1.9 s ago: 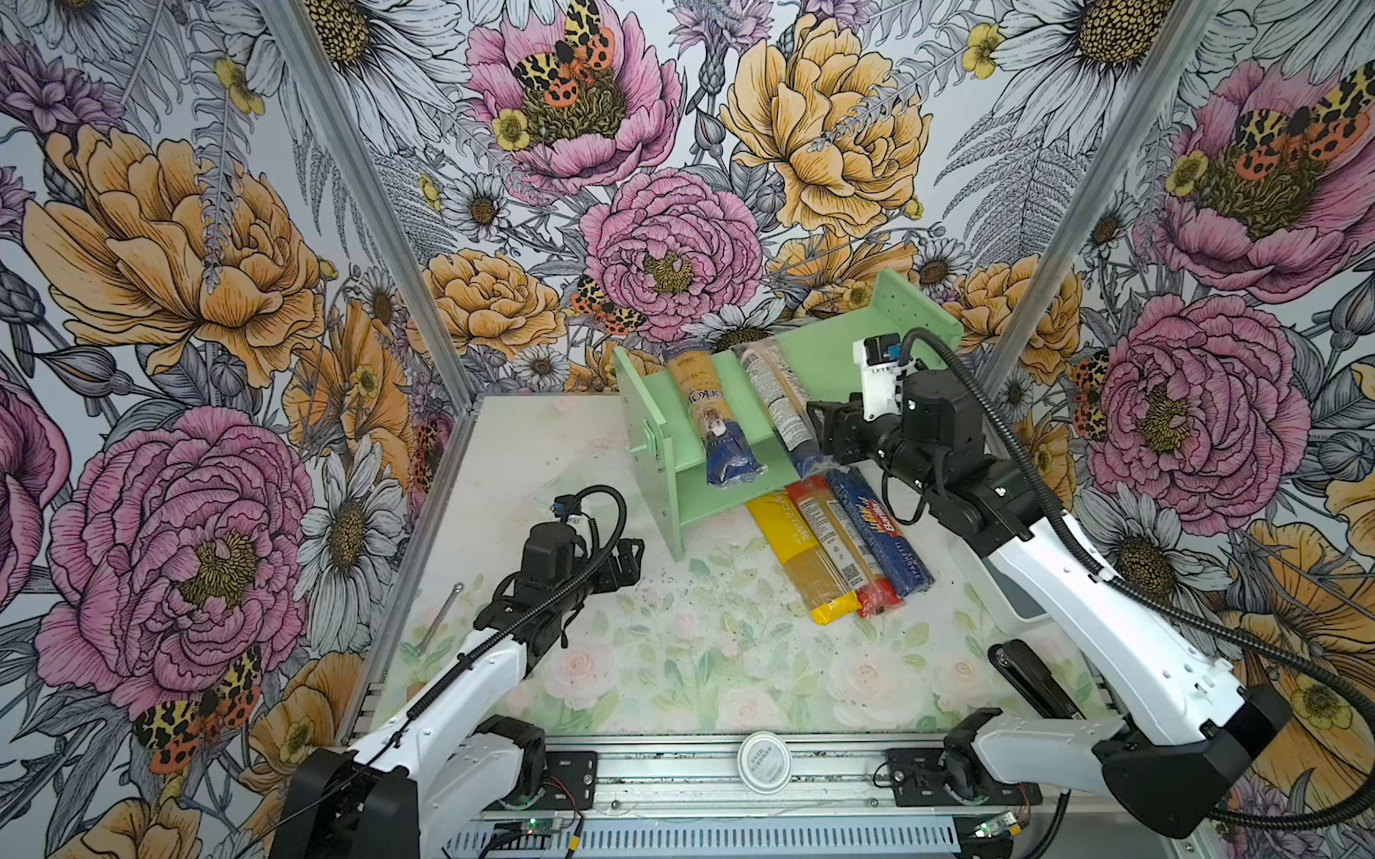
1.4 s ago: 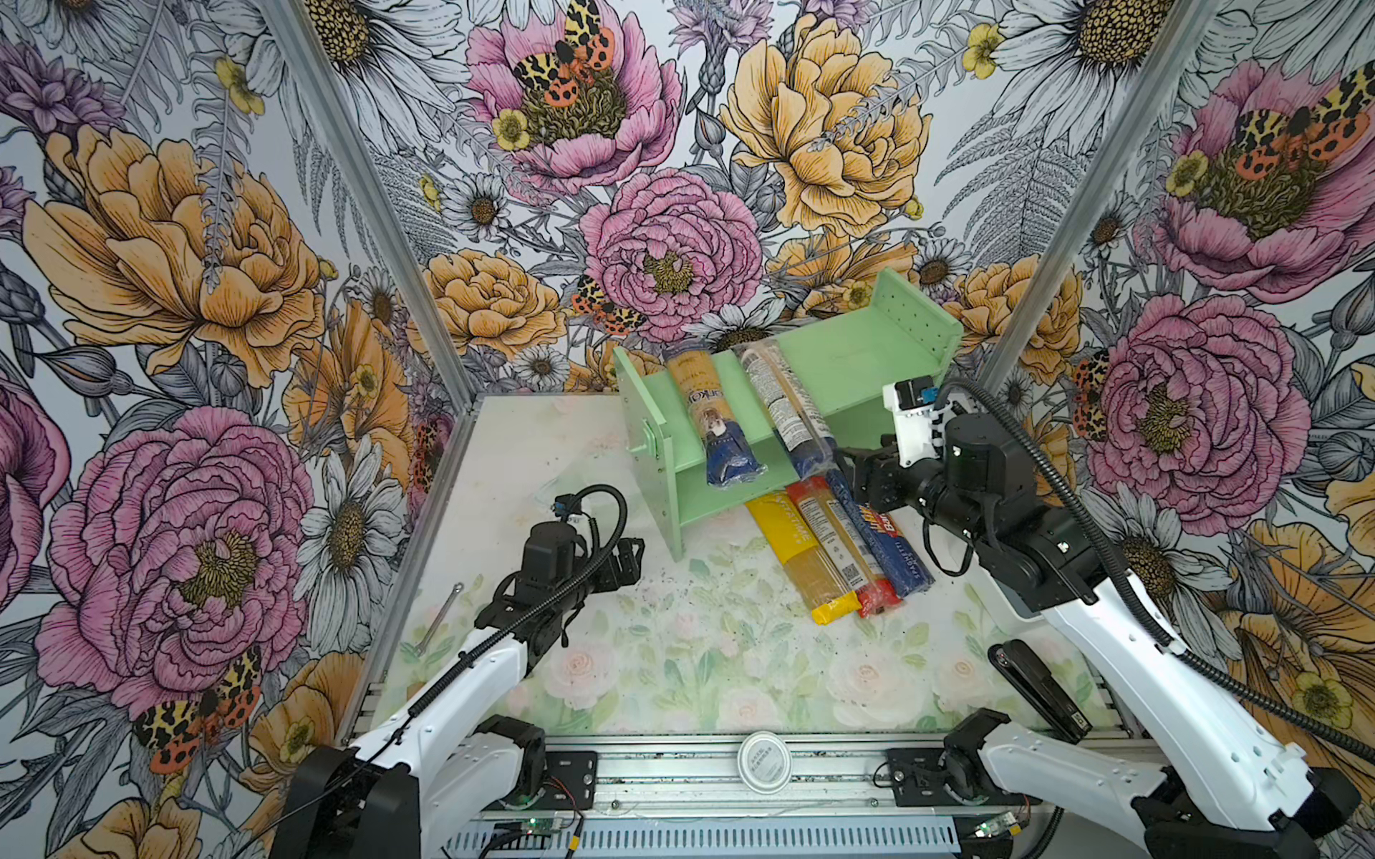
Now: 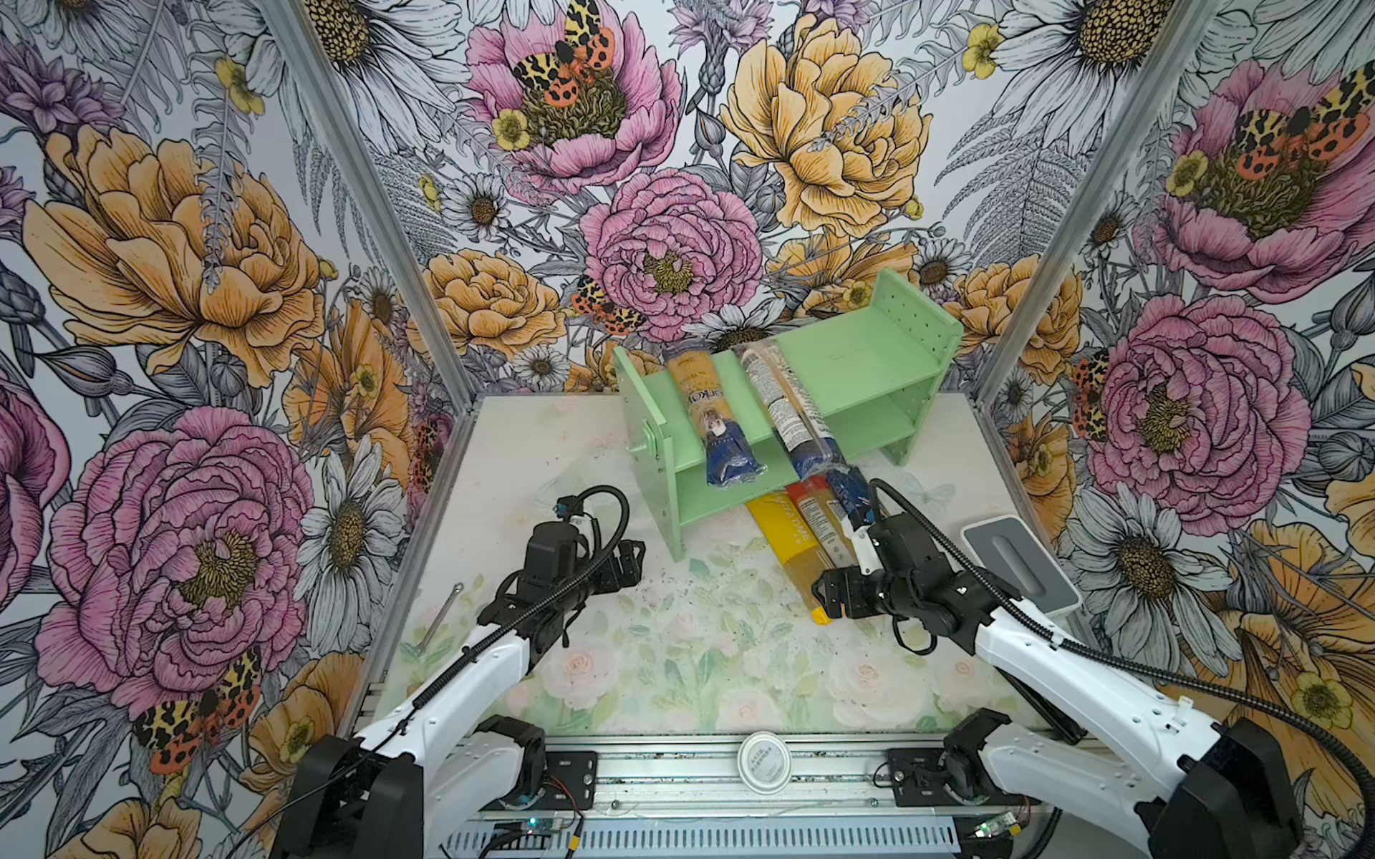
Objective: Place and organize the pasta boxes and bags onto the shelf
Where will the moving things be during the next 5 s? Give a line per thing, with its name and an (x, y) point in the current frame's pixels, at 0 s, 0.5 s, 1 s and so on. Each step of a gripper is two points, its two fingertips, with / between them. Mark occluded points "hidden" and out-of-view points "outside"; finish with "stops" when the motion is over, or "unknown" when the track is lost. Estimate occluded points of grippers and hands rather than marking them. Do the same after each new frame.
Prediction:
yellow spaghetti bag: (804, 556) (804, 556) (804, 556) (802, 556) (798, 556) (792, 558) (794, 560) (802, 560) (818, 559) (839, 552) (865, 538)
right gripper: (814, 584)/(827, 612) (810, 591)/(821, 618) (801, 588)/(812, 618) (785, 588)/(809, 610) (785, 592)/(813, 603) (792, 598)/(818, 596) (800, 597)/(825, 591) (811, 595)/(834, 587) (827, 594)/(850, 582) (849, 590)/(871, 574) (876, 579)/(897, 562)

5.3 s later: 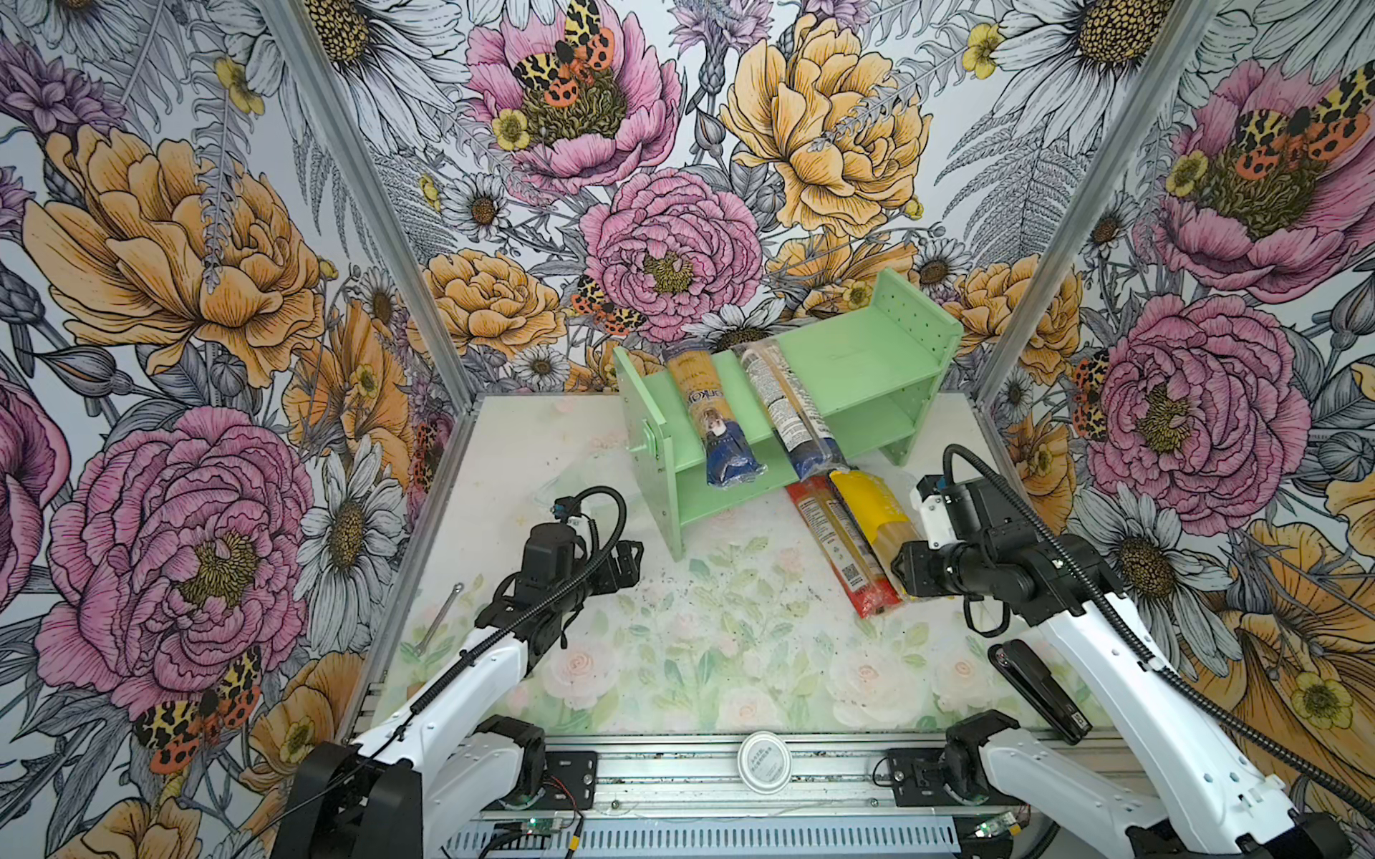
yellow spaghetti bag: (883, 526) (915, 494) (935, 455) (933, 411) (905, 355) (883, 335) (865, 337) (855, 345) stops
right gripper: (894, 569)/(915, 552) (924, 539)/(945, 524) (943, 503)/(965, 490) (942, 460)/(963, 446) (916, 398)/(938, 383) (895, 375)/(916, 357) (875, 372)/(896, 354) (865, 377)/(885, 359) stops

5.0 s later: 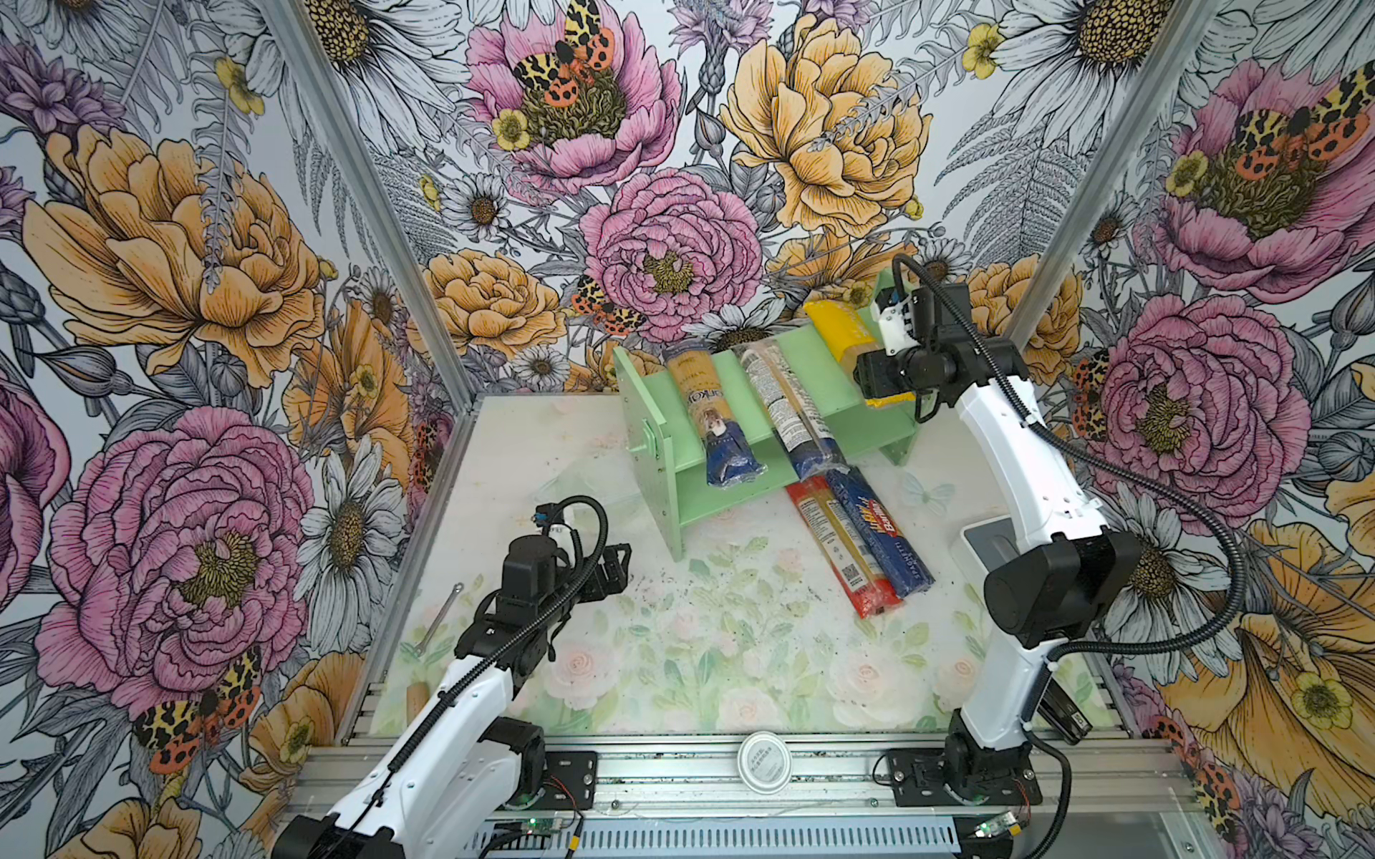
right gripper: (855, 378)/(883, 356) (859, 365)/(885, 348) (852, 418)/(877, 439) (844, 467)/(869, 500) (834, 488)/(856, 523) (822, 470)/(841, 505) (824, 465)/(842, 503) (834, 470)/(855, 510) (844, 475)/(868, 516) (850, 511)/(869, 549) (839, 558)/(849, 588)

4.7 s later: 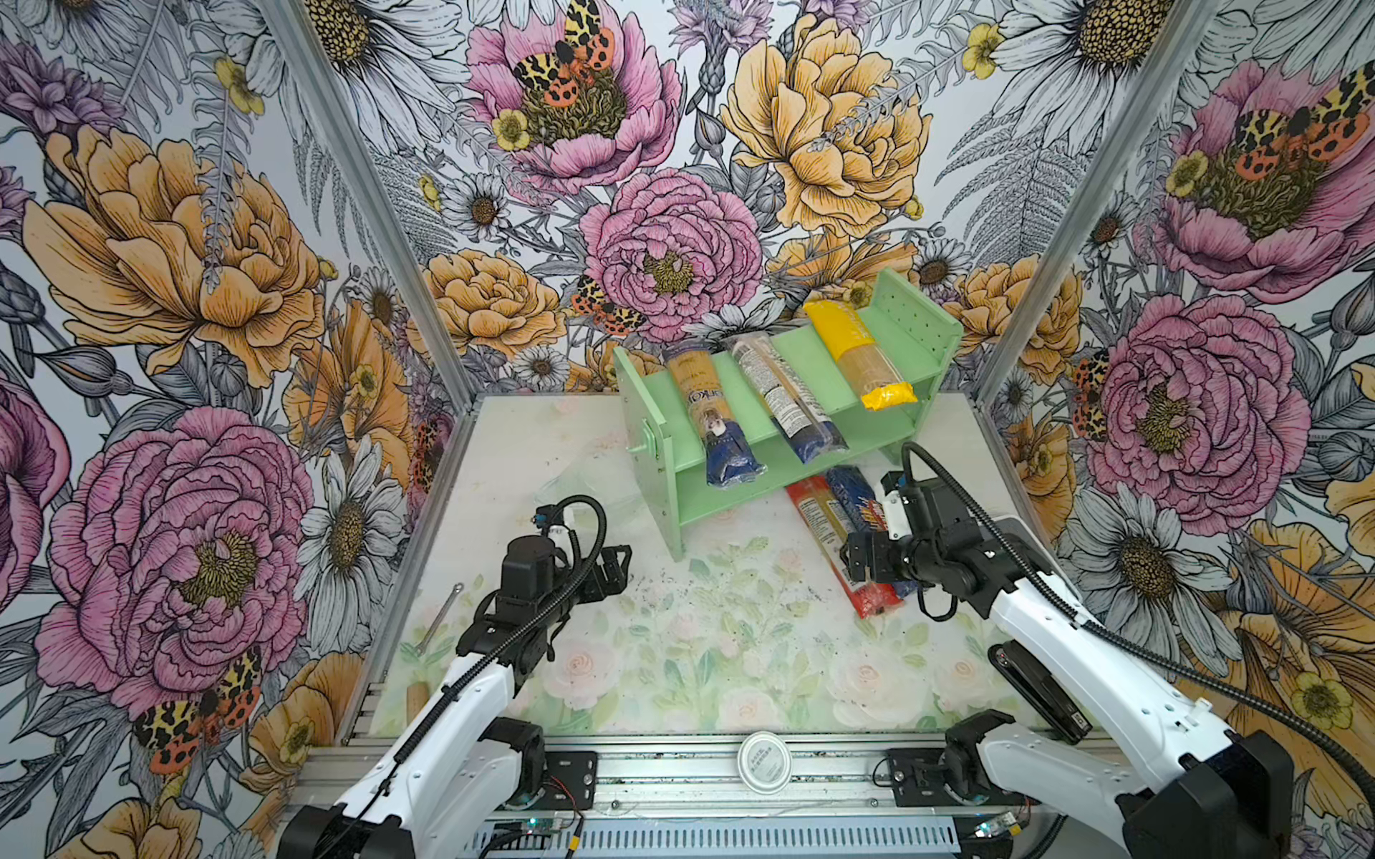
red spaghetti bag: (842, 545) (842, 545) (842, 545) (840, 545) (825, 543) (825, 543) (822, 543) (815, 543) stops
right gripper: (842, 548)/(855, 578) (836, 567)/(844, 597) (842, 567)/(844, 597) (842, 560)/(842, 591) (814, 569)/(816, 599) (816, 568)/(820, 599) (812, 567)/(818, 598) (800, 572)/(813, 597) (795, 577)/(818, 592) (800, 584)/(825, 587) (813, 593)/(837, 588)

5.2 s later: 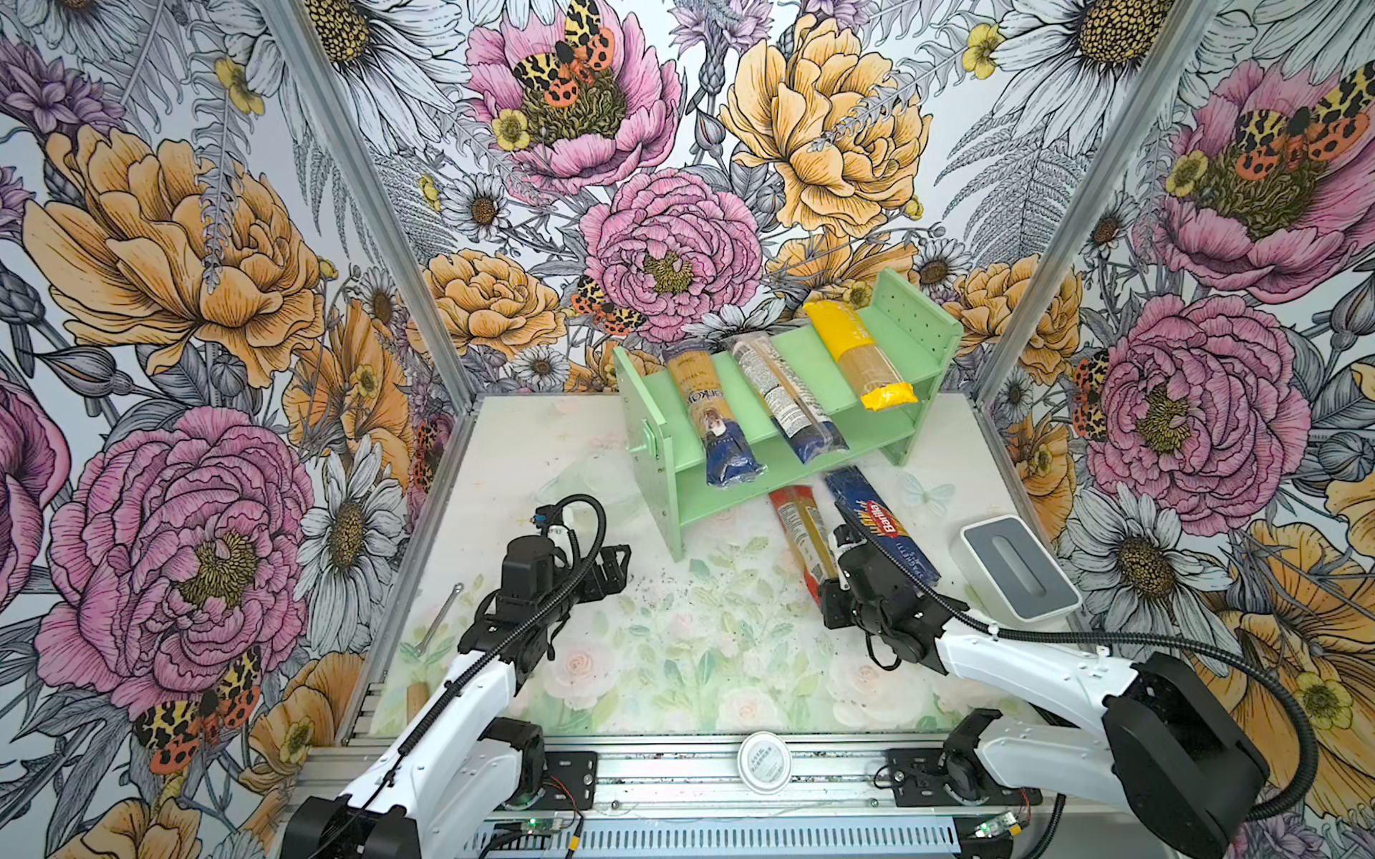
red spaghetti bag: (812, 550) (812, 558) (814, 565) (822, 556) (827, 552) (818, 543) (801, 524) (785, 511) (774, 492) (763, 480) (756, 468)
right gripper: (819, 595)/(842, 588) (827, 597)/(851, 588) (834, 599)/(857, 591) (842, 593)/(868, 584) (851, 591)/(879, 580) (843, 584)/(871, 574) (819, 566)/(849, 558) (795, 547)/(825, 543) (783, 527)/(811, 523) (772, 518)/(800, 516) (762, 503)/(790, 503)

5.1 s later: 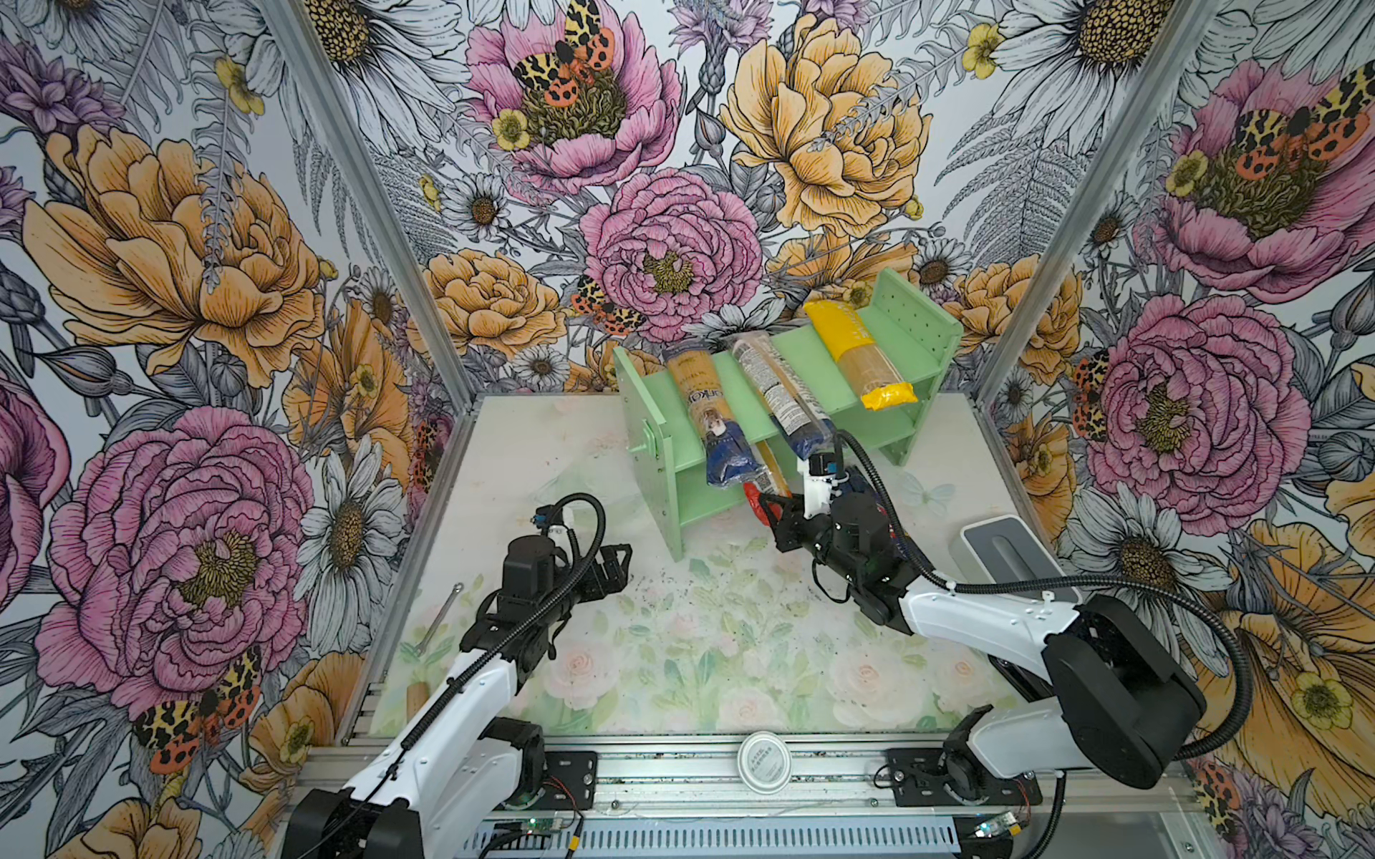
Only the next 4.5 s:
right gripper: (761, 500)/(788, 500) (754, 500)/(784, 498) (753, 494)/(784, 495) (749, 487)/(782, 488) (751, 490)/(786, 482) (776, 506)/(813, 493) (860, 517)/(872, 548) (889, 530)/(887, 558) (899, 524)/(893, 551) (882, 529)/(878, 558)

